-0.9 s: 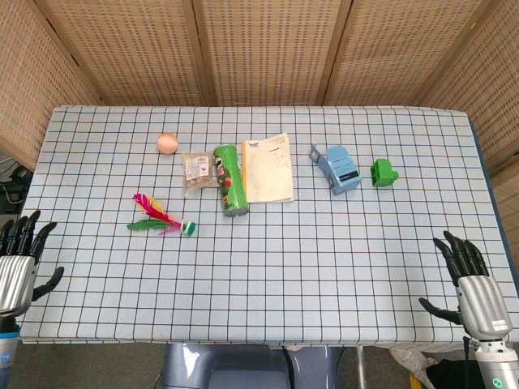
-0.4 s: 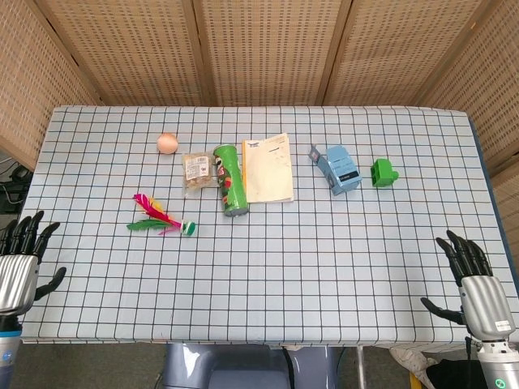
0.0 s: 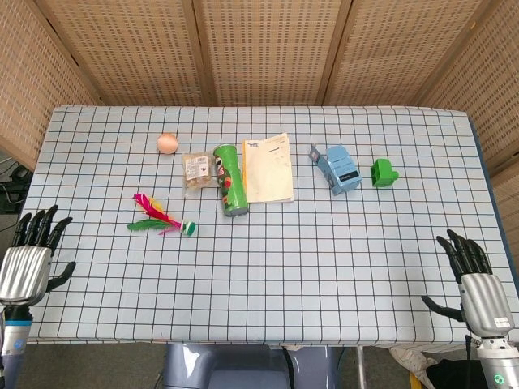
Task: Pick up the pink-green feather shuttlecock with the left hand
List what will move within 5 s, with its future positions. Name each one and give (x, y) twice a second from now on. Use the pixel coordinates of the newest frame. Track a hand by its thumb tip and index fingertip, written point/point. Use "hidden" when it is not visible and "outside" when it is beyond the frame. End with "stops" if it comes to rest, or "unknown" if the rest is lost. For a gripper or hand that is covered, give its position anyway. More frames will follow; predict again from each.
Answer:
pink-green feather shuttlecock: (163, 218) (163, 218) (163, 218) (163, 218) (163, 219) (163, 221) (163, 224) (164, 220) (166, 215) (162, 209) (153, 208)
left robot hand: (73, 263)/(71, 220) (103, 229)/(108, 204) (122, 209)/(130, 187) (139, 208)/(146, 189) (140, 209)/(146, 195) (140, 210)/(143, 204) (140, 211)/(143, 207) (140, 209)/(143, 205) (142, 206)/(145, 202) (146, 202)/(149, 198) (138, 202)/(142, 198)
right robot hand: (423, 297)/(437, 237) (423, 294)/(437, 235) (428, 291)/(444, 233) (431, 288)/(448, 229) (432, 287)/(449, 229) (431, 286)/(448, 229) (431, 286)/(449, 228) (431, 286)/(450, 228) (432, 285)/(451, 227) (435, 286)/(456, 227) (434, 288)/(456, 228)

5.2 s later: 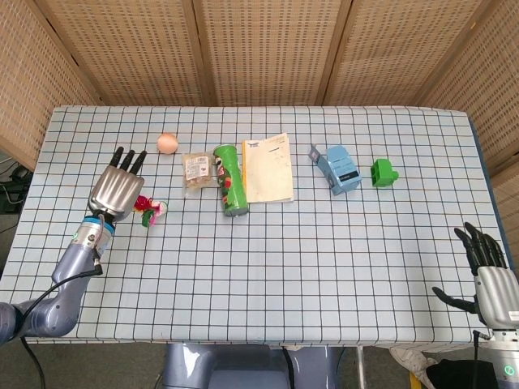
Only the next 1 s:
pink-green feather shuttlecock: (149, 209) (152, 219) (157, 200)

